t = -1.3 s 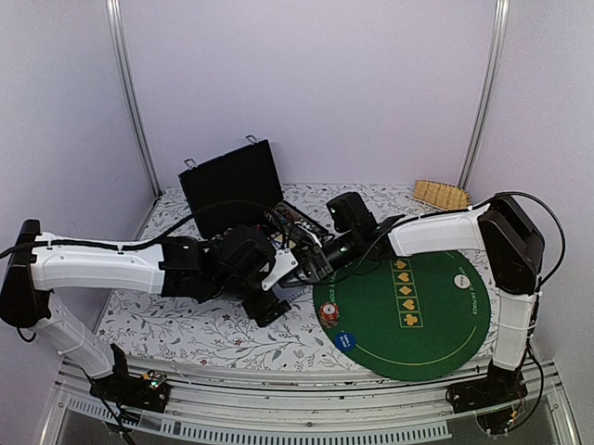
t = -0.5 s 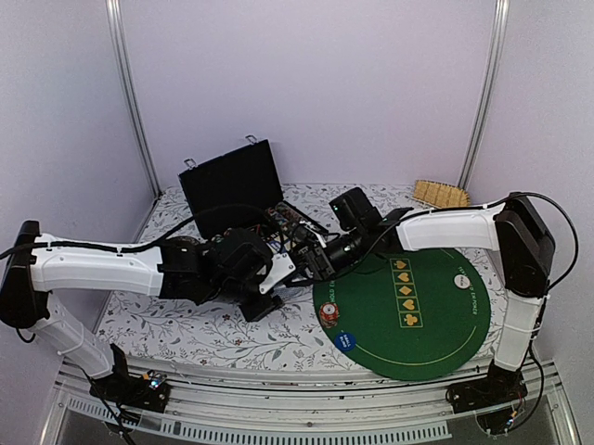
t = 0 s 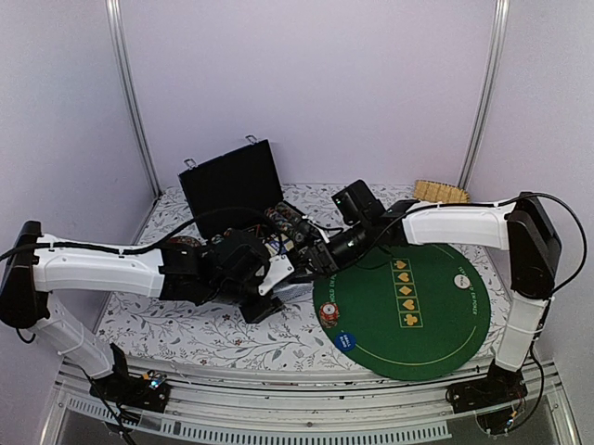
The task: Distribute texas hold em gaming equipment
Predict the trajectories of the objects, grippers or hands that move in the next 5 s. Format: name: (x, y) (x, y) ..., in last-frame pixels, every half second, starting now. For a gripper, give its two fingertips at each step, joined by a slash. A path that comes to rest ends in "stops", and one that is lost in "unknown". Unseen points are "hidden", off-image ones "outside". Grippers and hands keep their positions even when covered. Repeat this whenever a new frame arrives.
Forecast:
blue-backed card deck: (287, 288) (283, 287) (280, 286) (278, 286) (278, 285) (278, 285) (277, 284) (277, 284) stops
blue-backed playing card: (294, 286) (299, 276) (303, 265) (323, 252) (394, 231) (397, 237) (392, 229) (382, 225) (381, 225) hidden hidden
robot's right gripper: (290, 281)/(296, 278) (295, 275)/(298, 274) (299, 269)/(300, 269) (330, 239)/(330, 239) (405, 235)/(406, 236) (407, 238)/(407, 239) (397, 233)/(397, 233) (390, 227)/(391, 231) (390, 193)/(407, 213) (319, 236)/(328, 225) (281, 267)/(287, 256)

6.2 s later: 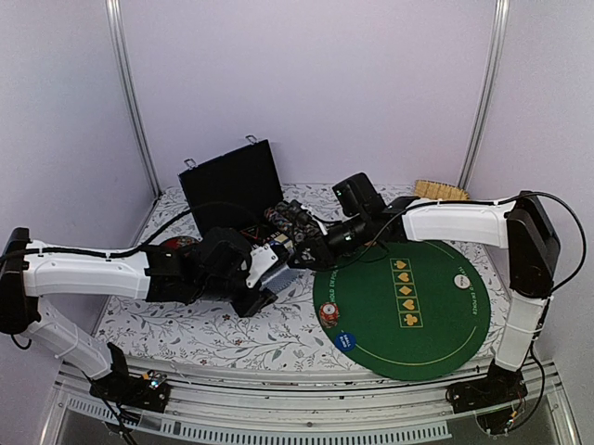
blue-backed card deck: (278, 279) (277, 279) (277, 278) (277, 276) (277, 276) (277, 276) (277, 275) (278, 274) (278, 274) (277, 282) (273, 305)
blue-backed playing card: (280, 276) (292, 258) (343, 268) (367, 361) (366, 360) (366, 356) stops
robot's right gripper: (290, 265)/(291, 263) (298, 255)/(298, 255) (358, 237)/(358, 237) (374, 352)/(374, 352) (373, 351)/(374, 351) (374, 346)/(376, 344) (363, 328)/(388, 314) (302, 248)/(315, 239) (277, 261)/(288, 252) (284, 263)/(290, 259) (287, 267)/(289, 265)

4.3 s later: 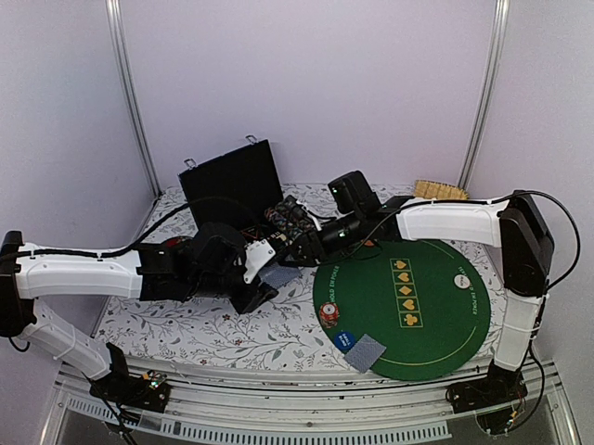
blue-backed card deck: (278, 274) (274, 297) (271, 312) stops
blue-backed playing card: hidden hidden (233, 323) (217, 330) stops
blue-backed playing card: hidden hidden hidden (188, 303) (188, 303) (189, 303) (195, 299) (201, 295) (205, 294) (209, 292) (214, 290)
robot's left gripper: (265, 278)/(277, 294) (265, 275)/(277, 291) (252, 300)/(265, 314) (243, 292)/(260, 302) (199, 281)/(226, 281) (179, 294)/(206, 286) (193, 287)/(209, 280) (206, 282)/(206, 282) (207, 288)/(207, 288) (211, 301)/(217, 296) (220, 293)/(228, 288)
robot's right gripper: (281, 261)/(288, 256) (289, 266)/(290, 265) (282, 276)/(286, 274) (286, 271)/(292, 267) (299, 250)/(312, 241) (340, 243)/(357, 234) (337, 250)/(354, 240) (335, 246)/(351, 236) stops

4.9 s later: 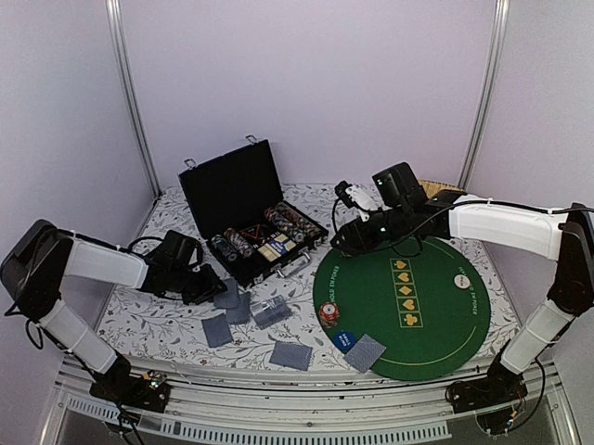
blue-backed playing card: (226, 293) (239, 276) (251, 259) (258, 273) (264, 287) (266, 288) (265, 303) (265, 309) stops
robot's left gripper: (218, 294)/(227, 289) (226, 290)/(227, 290) (253, 256)/(253, 256) (270, 283)/(270, 283) (267, 281)/(269, 284) (204, 270)/(238, 273) (190, 316)/(223, 306) (203, 321)/(237, 312) (201, 331)/(238, 325) (200, 334)/(232, 330) (203, 336)/(216, 334)
robot's right gripper: (332, 244)/(348, 234) (331, 245)/(346, 234) (313, 243)/(318, 226) (279, 272)/(279, 256) (272, 277)/(272, 276) (276, 280)/(276, 280) (276, 294)/(276, 294) (277, 296)/(286, 297) (280, 286)/(290, 285) stops

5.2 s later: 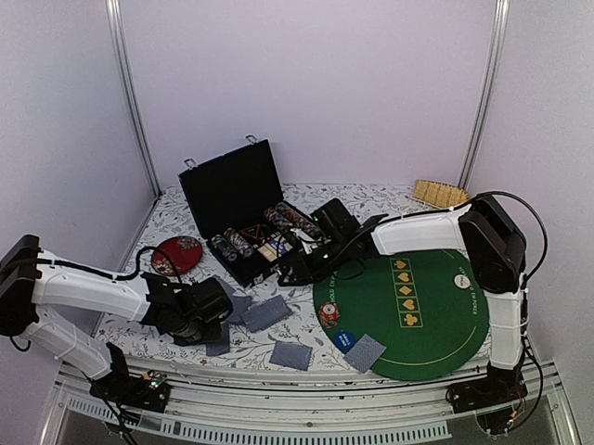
blue-backed playing card: (218, 339) (216, 330) (241, 304) (252, 296) (261, 290) (262, 302) (262, 308) (266, 312) stops
blue-backed playing card: (239, 309) (237, 311) (237, 311) (237, 311) (237, 311) (237, 311) (237, 311) (237, 312) (235, 312) (230, 302) (240, 292)
robot's left gripper: (209, 337)/(210, 337) (207, 319)/(207, 319) (234, 290)/(234, 290) (243, 283)/(243, 283) (200, 278)/(228, 277) (202, 320)/(223, 311) (212, 320)/(229, 310) (220, 315)/(233, 305) (226, 312)/(226, 312) (207, 282)/(207, 282) (241, 271)/(241, 271)
robot's right gripper: (280, 283)/(290, 281) (274, 268)/(281, 264) (261, 290)/(260, 278) (253, 286)/(252, 284) (268, 283)/(269, 283) (266, 295)/(267, 295) (269, 300)/(271, 301) (270, 297)/(280, 301) (270, 297)/(281, 301) (261, 281)/(278, 281) (262, 253)/(267, 235)

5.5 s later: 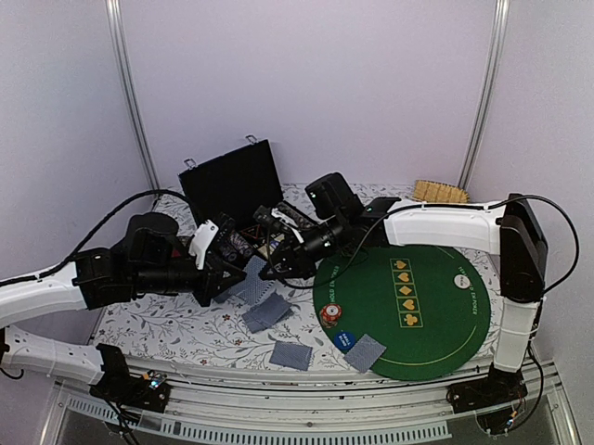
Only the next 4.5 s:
blue-backed playing card: (291, 355) (291, 355) (291, 355) (291, 355) (291, 355) (291, 355) (291, 355) (287, 349) (282, 339) (278, 330)
blue-backed playing card: (251, 281) (262, 282) (264, 303) (266, 312) (268, 312) hidden hidden hidden hidden (268, 312)
robot's left gripper: (245, 277)/(245, 277) (203, 259)/(233, 261) (186, 293)/(217, 280) (189, 288)/(220, 276) (244, 282)/(268, 304) (291, 326)/(292, 368) (297, 336)/(290, 373) (299, 344)/(295, 367) (292, 336)/(292, 353) (275, 314)/(282, 331)
robot's right gripper: (261, 276)/(261, 275) (271, 279)/(271, 279) (274, 297)/(277, 298) (277, 297)/(288, 297) (292, 247)/(309, 240) (325, 257)/(342, 250) (328, 263)/(345, 255) (327, 263)/(343, 256) (326, 262)/(343, 256) (307, 280)/(319, 278)

